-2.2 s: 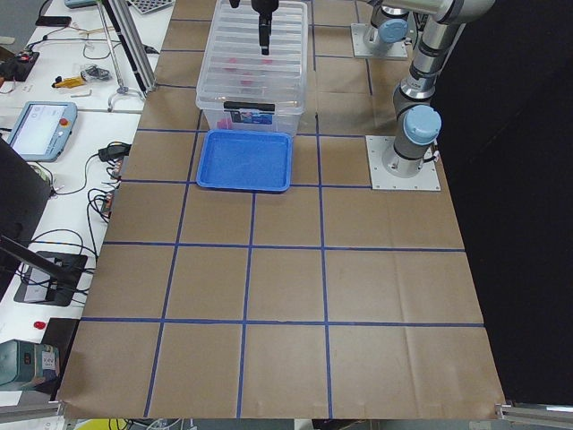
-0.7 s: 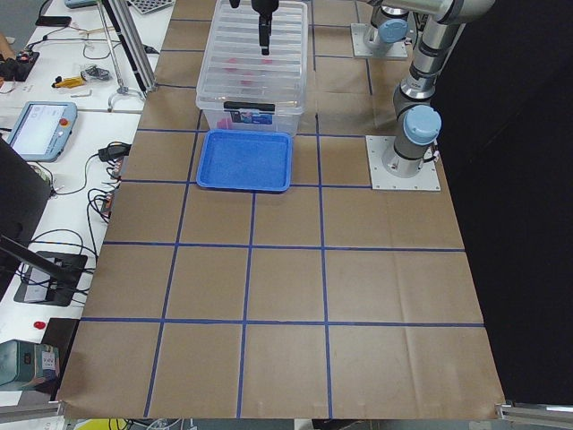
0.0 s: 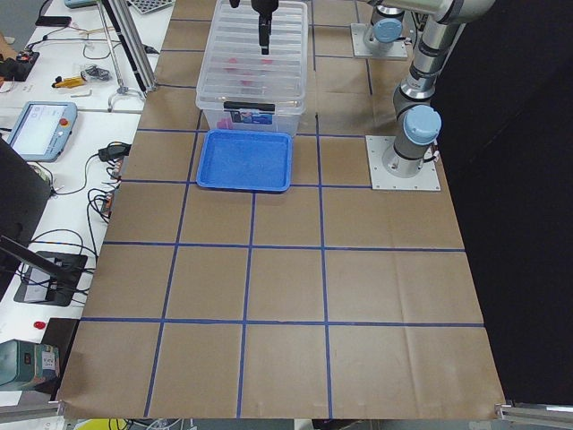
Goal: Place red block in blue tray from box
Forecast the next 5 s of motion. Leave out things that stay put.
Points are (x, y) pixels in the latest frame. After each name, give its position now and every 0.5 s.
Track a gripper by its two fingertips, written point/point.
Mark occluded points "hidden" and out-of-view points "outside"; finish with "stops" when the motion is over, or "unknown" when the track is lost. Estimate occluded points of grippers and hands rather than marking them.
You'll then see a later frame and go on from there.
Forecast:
clear plastic box lid: (255, 50) (255, 49) (255, 48) (255, 47) (255, 45) (256, 39) (257, 34) (258, 29) (260, 24) (261, 19) (261, 17)
robot's left gripper: (266, 55)/(268, 36) (266, 55)/(268, 36) (266, 55)/(268, 36) (266, 55)/(268, 36) (266, 54)/(268, 36) (266, 54)/(268, 36) (266, 54)/(268, 36) (266, 54)/(268, 36) (266, 54)/(268, 36) (263, 56)/(271, 39) (255, 61)/(275, 47)
robot's right gripper: outside outside outside (266, 7)/outside (267, 6)/outside (268, 1)/outside outside outside outside outside outside

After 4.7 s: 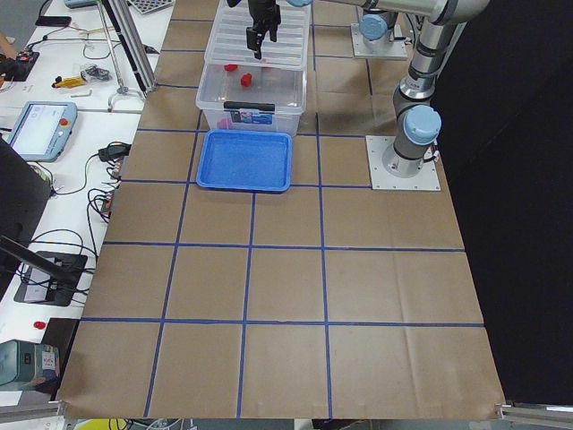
robot's left gripper: (259, 59)/(273, 43) (253, 63)/(276, 52) (247, 69)/(272, 65) (246, 78)/(270, 79) (246, 96)/(268, 96) (246, 109)/(267, 108) (247, 115)/(266, 114) (251, 114)/(259, 114) (247, 92)/(256, 93) (245, 66)/(254, 66) (234, 82)/(245, 82)

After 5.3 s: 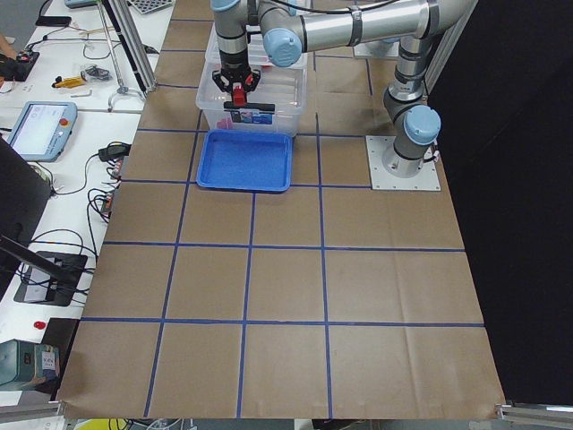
clear plastic box lid: (261, 17) (261, 17) (261, 17) (261, 17) (261, 17) (261, 17) (261, 17) (261, 19) (259, 24) (258, 30) (257, 34)
red block: (238, 95) (243, 118) (248, 141) (252, 158) stops
robot's left gripper: (236, 102)/(246, 101) (245, 131)/(255, 130) (248, 155)/(257, 154) (249, 161)/(258, 160) (245, 159)/(260, 158) (241, 137)/(265, 134) (246, 101)/(273, 99) (252, 83)/(280, 80) (261, 70)/(284, 61) (272, 65)/(284, 49) (279, 60)/(283, 43)

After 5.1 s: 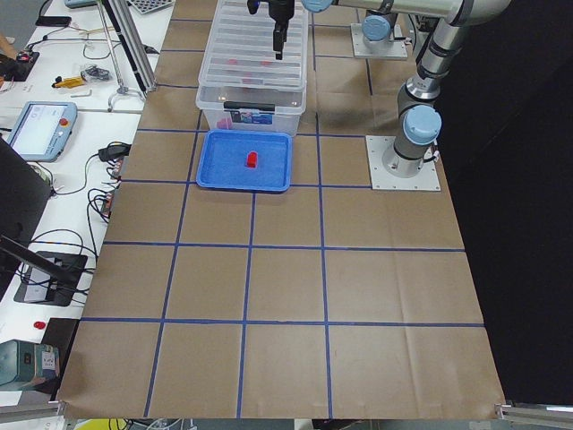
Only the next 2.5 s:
clear plastic box lid: (257, 35) (256, 39) (256, 42) (255, 45) stops
robot's right gripper: outside outside (274, 2)/outside (273, 1)/outside outside outside

